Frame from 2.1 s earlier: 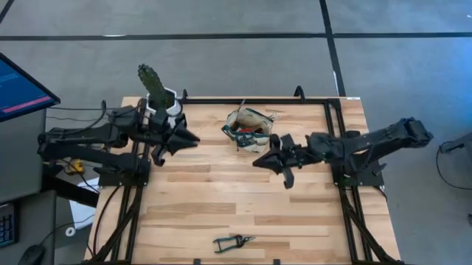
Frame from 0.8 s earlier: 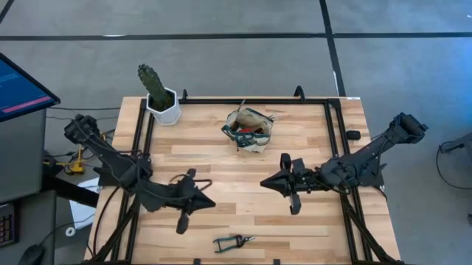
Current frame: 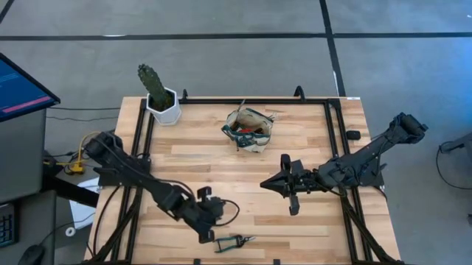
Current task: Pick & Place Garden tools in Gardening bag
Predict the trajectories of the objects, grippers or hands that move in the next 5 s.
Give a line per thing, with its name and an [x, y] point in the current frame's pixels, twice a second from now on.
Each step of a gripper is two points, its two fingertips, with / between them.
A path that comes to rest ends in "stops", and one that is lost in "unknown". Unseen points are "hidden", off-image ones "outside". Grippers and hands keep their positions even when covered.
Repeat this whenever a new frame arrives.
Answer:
green-handled pruning shears: [232, 243] [232, 243] [232, 243] [231, 243] [232, 239] [240, 222] [246, 206] [246, 202] stops
robot's left gripper: [220, 216]/[221, 218] [231, 227]/[232, 236] [226, 233]/[227, 240] [222, 233]/[224, 240] [223, 223]/[225, 231] [230, 204]/[232, 211] [234, 188]/[237, 195] [235, 189]/[238, 195] [239, 191]/[241, 198] [236, 203]/[235, 211] [230, 201]/[228, 210]
robot's right gripper: [261, 185]/[261, 185] [261, 186]/[261, 186] [262, 189]/[262, 189] [262, 189]/[262, 189] [262, 189]/[262, 189] [262, 189]/[262, 189] [262, 189]/[262, 189] [262, 189]/[262, 189] [262, 189]/[262, 189] [266, 191]/[266, 191] [269, 195]/[269, 195]

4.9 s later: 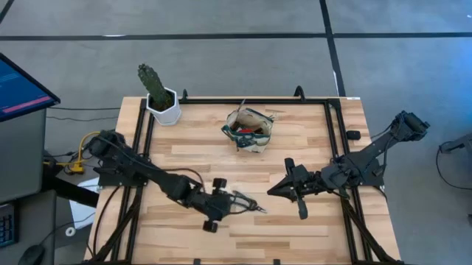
beige and green gardening bag: [249, 130] [249, 130] [249, 130] [249, 130] [249, 130] [249, 130] [249, 130] [249, 130] [246, 127] [243, 126] [240, 125]
robot's left gripper: [233, 202]/[231, 211] [227, 187]/[227, 196] [224, 165]/[226, 173] [227, 140]/[229, 146] [228, 122]/[228, 122] [230, 119]/[230, 119] [234, 120]/[234, 120] [236, 125]/[236, 125] [231, 134]/[231, 134] [236, 142]/[236, 142] [232, 126]/[232, 126]
robot's right gripper: [268, 193]/[268, 193] [269, 195]/[269, 195] [269, 181]/[269, 181] [259, 172]/[259, 172] [246, 163]/[246, 163] [242, 161]/[242, 161] [242, 162]/[242, 162] [250, 149]/[250, 149] [257, 140]/[257, 140] [255, 128]/[255, 128] [257, 127]/[257, 127]

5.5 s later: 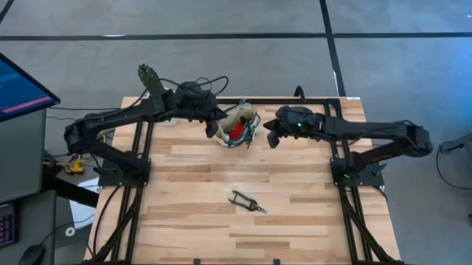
robot's left gripper: [227, 116]/[227, 116] [225, 111]/[225, 111] [223, 109]/[223, 109] [220, 107]/[220, 107] [222, 114]/[222, 114] [217, 126]/[218, 126] [224, 141]/[224, 141] [220, 148]/[220, 148] [224, 153]/[224, 153] [224, 152]/[224, 152] [221, 139]/[221, 139]
robot's right gripper: [264, 125]/[264, 125] [262, 136]/[262, 136] [260, 147]/[260, 147] [262, 160]/[262, 160] [268, 152]/[268, 152] [268, 150]/[268, 150] [268, 120]/[268, 120] [260, 113]/[260, 113] [249, 99]/[249, 99] [246, 105]/[246, 105] [249, 122]/[249, 122]

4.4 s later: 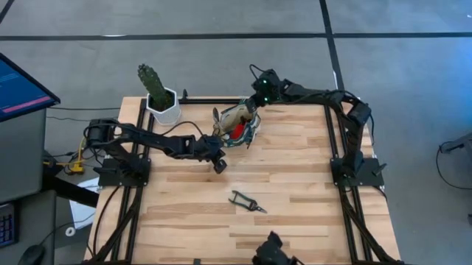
beige and green gardening bag: [237, 125] [239, 127] [240, 130] [241, 130] [242, 130] [242, 130] [242, 131] [241, 133] stops
robot's left gripper: [225, 154]/[225, 154] [221, 141]/[221, 141] [219, 133]/[219, 134] [221, 132]/[221, 132] [222, 142]/[222, 142] [226, 155]/[226, 155] [225, 143]/[225, 143] [227, 143]/[227, 143] [226, 136]/[226, 136] [223, 139]/[223, 139] [212, 134]/[212, 134]
robot's right gripper: [246, 103]/[246, 103] [248, 119]/[248, 119] [254, 128]/[254, 128] [260, 129]/[260, 129] [267, 116]/[267, 116] [266, 99]/[266, 99] [254, 118]/[254, 118] [258, 132]/[258, 132] [256, 143]/[256, 143] [259, 135]/[259, 135] [268, 122]/[268, 122]

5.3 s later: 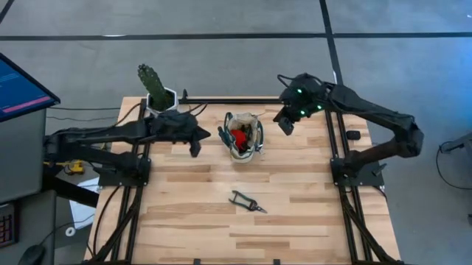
robot's left gripper: [210, 134]/[210, 134] [206, 148]/[206, 148] [204, 163]/[204, 163] stops
robot's right gripper: [273, 120]/[273, 120] [267, 144]/[267, 144] [255, 182]/[255, 182] [239, 187]/[239, 187] [238, 195]/[238, 195] [240, 193]/[241, 191] [240, 195]/[242, 192] [241, 196]/[243, 193] [241, 195]/[243, 192] stops

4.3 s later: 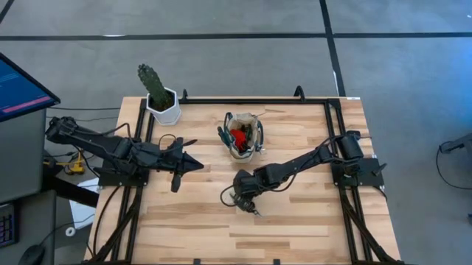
green-handled pruning shears: [245, 203] [247, 202] [248, 202] [247, 201] [240, 195] [234, 185] [230, 175] [230, 176] [231, 179] [230, 177] [229, 173]
robot's left gripper: [204, 166]/[204, 166] [204, 166]/[204, 166] [204, 166]/[204, 166] [204, 166]/[204, 166] [204, 166]/[204, 166] [204, 165]/[204, 165] [207, 169]/[207, 169] [230, 180]/[229, 183] [229, 187]/[223, 197] [237, 180]/[232, 191] [240, 178]/[236, 190]
robot's right gripper: [242, 195]/[245, 192] [244, 194]/[246, 191] [243, 194]/[244, 193] [242, 194]/[243, 193] [234, 190]/[234, 189] [233, 160]/[233, 160] [223, 171]/[223, 171] [223, 171]/[223, 171] [223, 173]/[223, 173] [223, 171]/[223, 171] [222, 167]/[222, 167]

